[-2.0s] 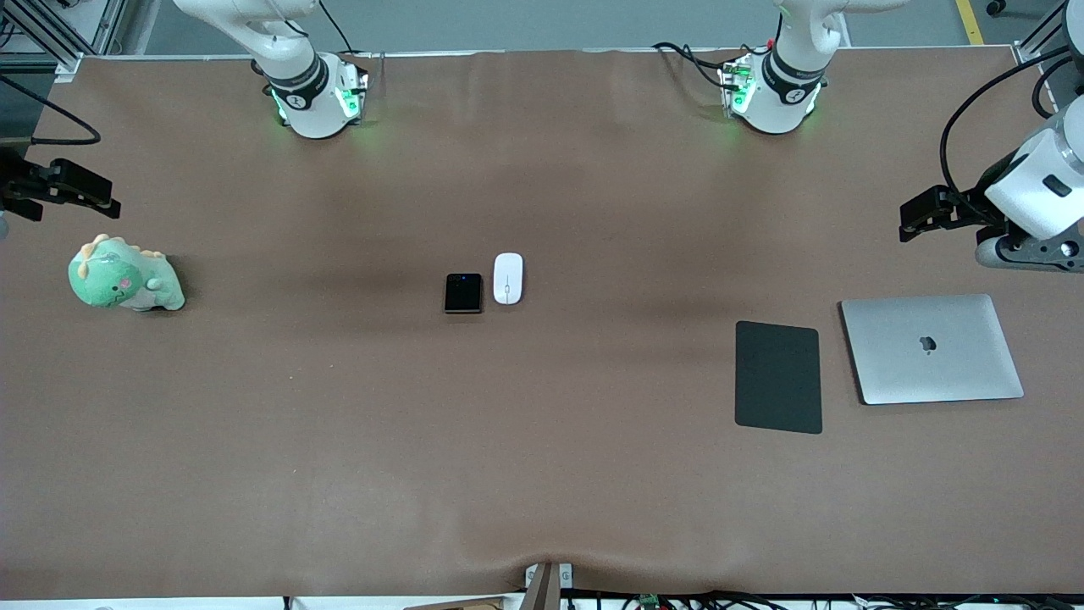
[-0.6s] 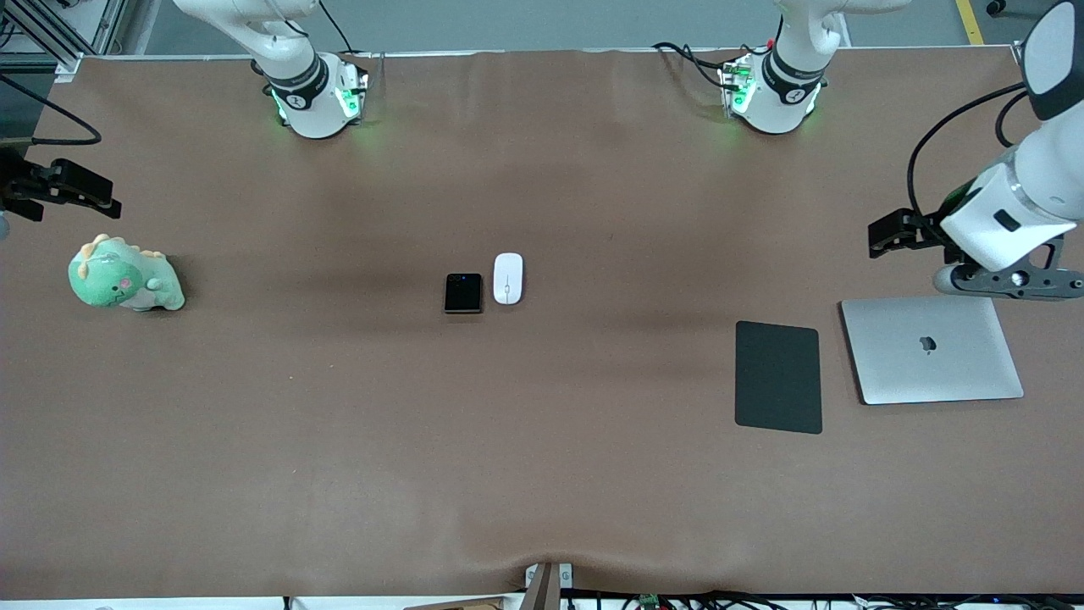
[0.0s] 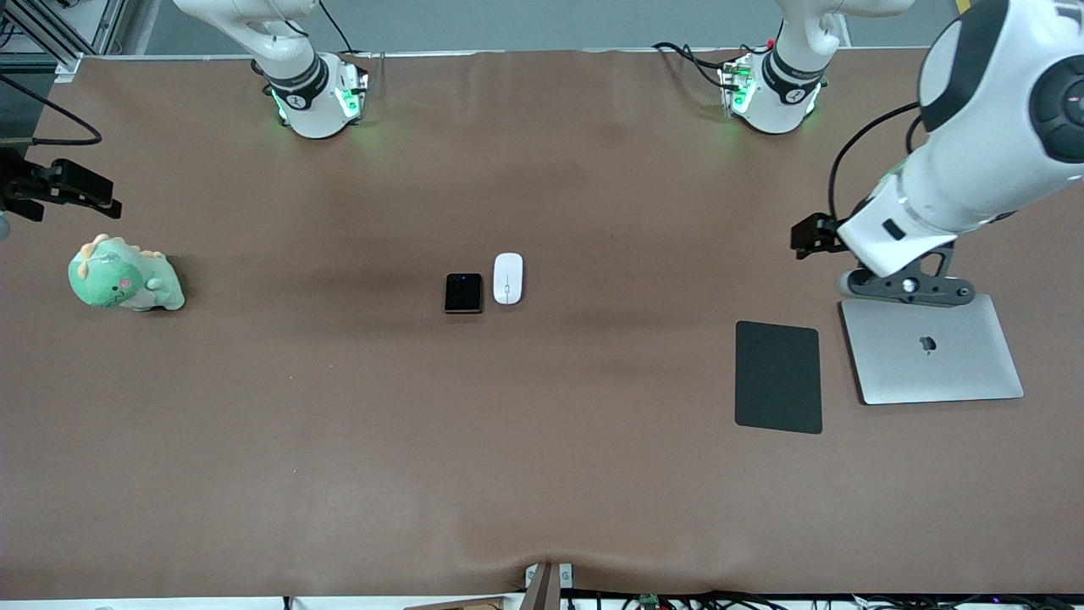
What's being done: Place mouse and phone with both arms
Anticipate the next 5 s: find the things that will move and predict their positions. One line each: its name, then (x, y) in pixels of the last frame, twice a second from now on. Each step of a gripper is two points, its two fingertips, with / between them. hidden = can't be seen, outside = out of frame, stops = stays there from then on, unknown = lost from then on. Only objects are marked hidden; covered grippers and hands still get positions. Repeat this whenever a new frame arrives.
robot's left gripper: (803, 253)/(869, 260) (711, 277)/(774, 281) (628, 294)/(686, 299) (566, 304)/(620, 307) (538, 301)/(590, 303) (512, 299)/(563, 302) (499, 288)/(547, 289) (484, 282)/(529, 286) stops

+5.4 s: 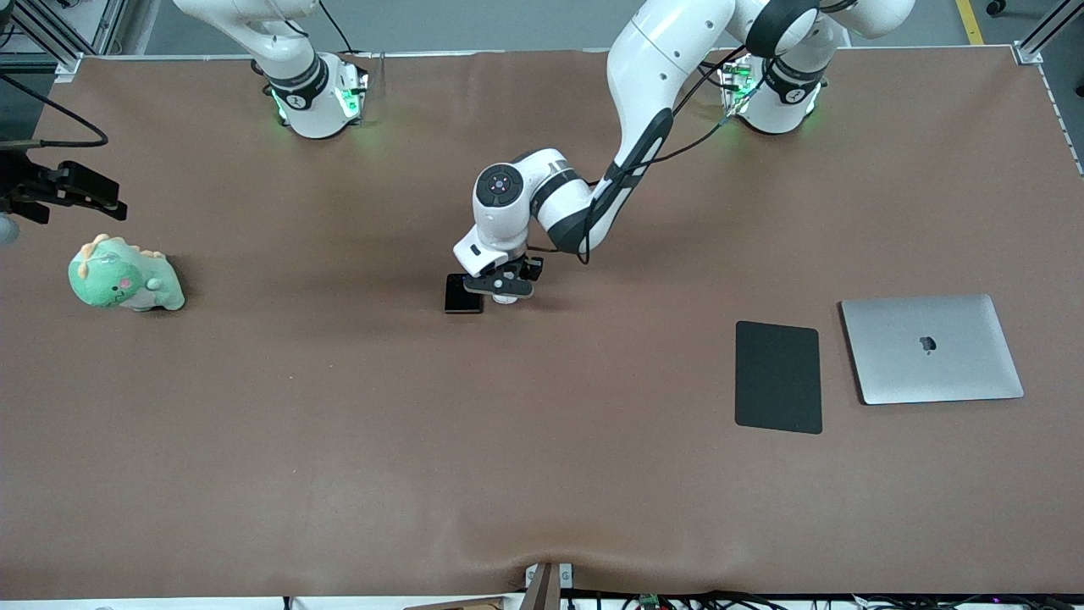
white computer mouse: (506, 278) (510, 284) (564, 322) (654, 359) (745, 369) (780, 369) (779, 372) (778, 378) stops
robot's left gripper: (493, 277)/(519, 280) (496, 278)/(524, 280) (526, 314)/(559, 313) (640, 366)/(674, 362) (741, 377)/(775, 377) (773, 378)/(805, 380) (761, 375)/(790, 379) (765, 386)/(793, 389) (759, 384)/(792, 388) (757, 386)/(802, 391) (787, 379)/(839, 385)
robot's right gripper: (51, 217)/(122, 213) (55, 221)/(126, 218) (93, 242)/(161, 236) (152, 278)/(216, 266) (233, 306)/(293, 297) (324, 315)/(379, 313) (383, 328)/(432, 329) (402, 316)/(449, 316) (429, 313)/(473, 310) (439, 302)/(483, 302) (442, 296)/(485, 296)

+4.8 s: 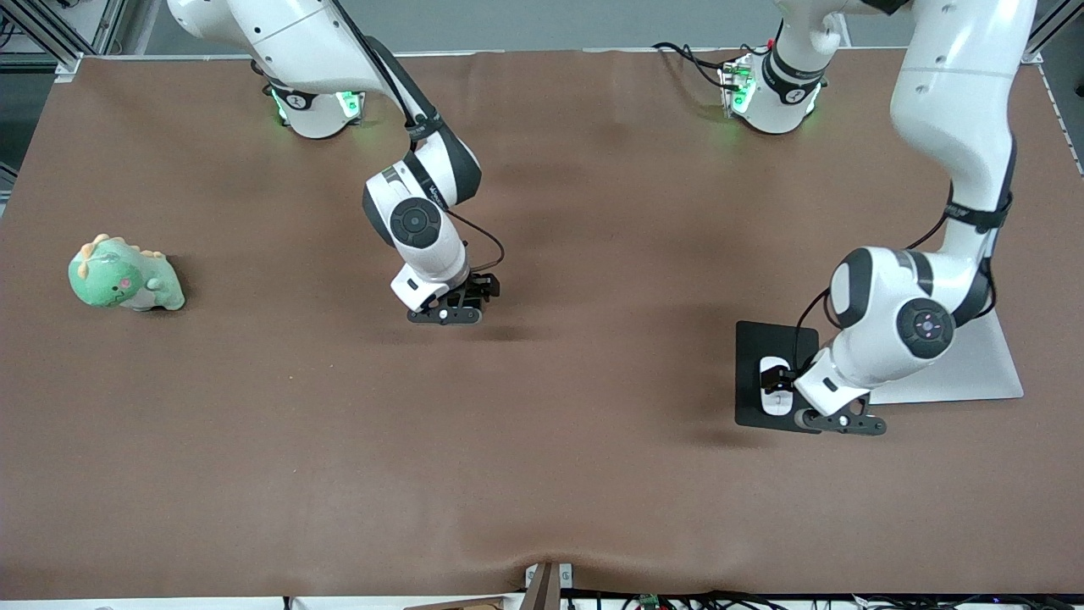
small black phone: (462, 293) (462, 293) (462, 293) (462, 293) (462, 293) (453, 298) (406, 317) (345, 326) (291, 325) (252, 315) (243, 300)
robot's left gripper: (769, 390)/(817, 395) (817, 350)/(874, 356) (859, 289)/(923, 297) (892, 249)/(961, 257) (903, 237)/(974, 245) (921, 218)/(992, 223) (909, 215)/(979, 222) stops
robot's right gripper: (443, 297)/(486, 297) (441, 299)/(483, 298) (440, 299)/(482, 298) (442, 298)/(484, 297) (449, 297)/(483, 295) (440, 304)/(476, 303) (390, 315)/(428, 320) (318, 325)/(356, 332) (273, 323)/(311, 329) (227, 317)/(262, 321) (223, 301)/(257, 304)

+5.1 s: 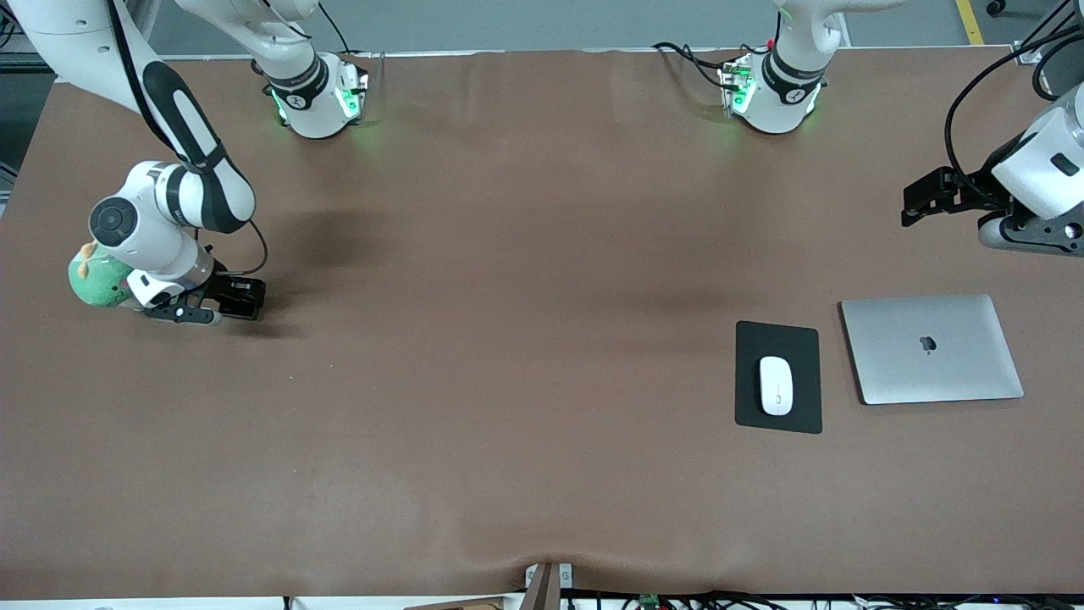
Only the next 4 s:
robot's right gripper: (224, 300)/(258, 303) (232, 296)/(265, 299) (215, 312)/(257, 316) (181, 350)/(229, 352) (118, 370)/(178, 371) (86, 335)/(159, 331) (24, 250)/(106, 249) outside/(69, 191) (36, 200)/(107, 198)

